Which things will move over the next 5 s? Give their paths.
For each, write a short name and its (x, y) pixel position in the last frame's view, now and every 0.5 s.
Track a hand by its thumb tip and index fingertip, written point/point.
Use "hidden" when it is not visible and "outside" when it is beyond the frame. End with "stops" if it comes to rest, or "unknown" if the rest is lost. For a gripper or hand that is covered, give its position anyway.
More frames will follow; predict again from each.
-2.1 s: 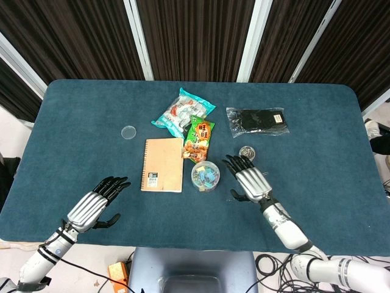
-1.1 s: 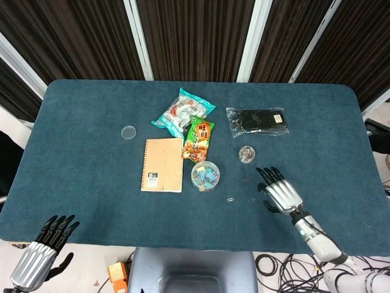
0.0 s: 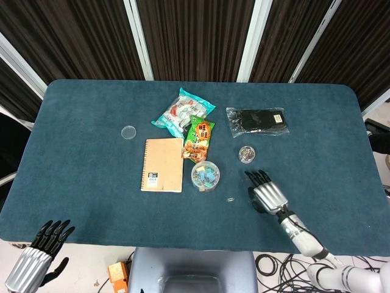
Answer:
silver paper clip: (252, 200) (251, 202) (253, 191) (257, 173) (250, 154) (249, 154) stops
right robot hand: (253, 202)/(251, 198) (253, 202)/(251, 199) (254, 192)/(253, 189) (256, 175)/(256, 171) (250, 155)/(252, 151) (251, 154)/(250, 147) (263, 176)/(261, 170) (271, 194)/(269, 187) (268, 195)/(267, 190) stops

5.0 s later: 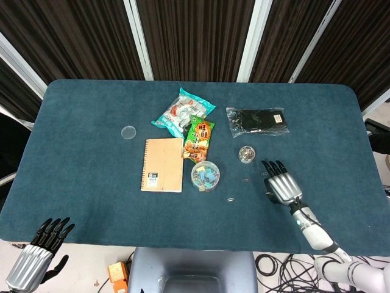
silver paper clip: (269, 193) (268, 183) (263, 165) (251, 156) (250, 155) (250, 155) stops
left robot hand: (67, 255)/(74, 224) (66, 255)/(73, 223) (68, 253)/(75, 222) (66, 250)/(73, 218) (64, 249)/(70, 217) stops
right robot hand: (268, 195)/(268, 191) (266, 184)/(267, 180) (261, 165)/(264, 163) (250, 156)/(252, 153) (250, 156)/(252, 152) (251, 155)/(252, 149) (253, 154)/(252, 139) (265, 168)/(263, 158) (267, 175)/(266, 169) stops

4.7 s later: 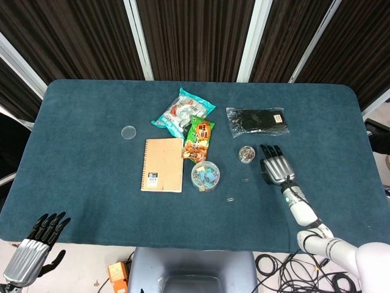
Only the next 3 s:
silver paper clip: (264, 173) (265, 174) (265, 174) (261, 158) (250, 154) (247, 154) (247, 154)
left robot hand: (65, 250)/(70, 218) (64, 251)/(70, 219) (64, 251)/(69, 219) (65, 250)/(71, 218) (64, 249)/(69, 217) (61, 249)/(65, 217) (59, 250)/(61, 217)
right robot hand: (263, 174)/(263, 170) (264, 175)/(264, 171) (264, 175)/(265, 172) (259, 159)/(261, 156) (252, 157)/(251, 149) (280, 181)/(279, 162) (310, 204)/(309, 176)

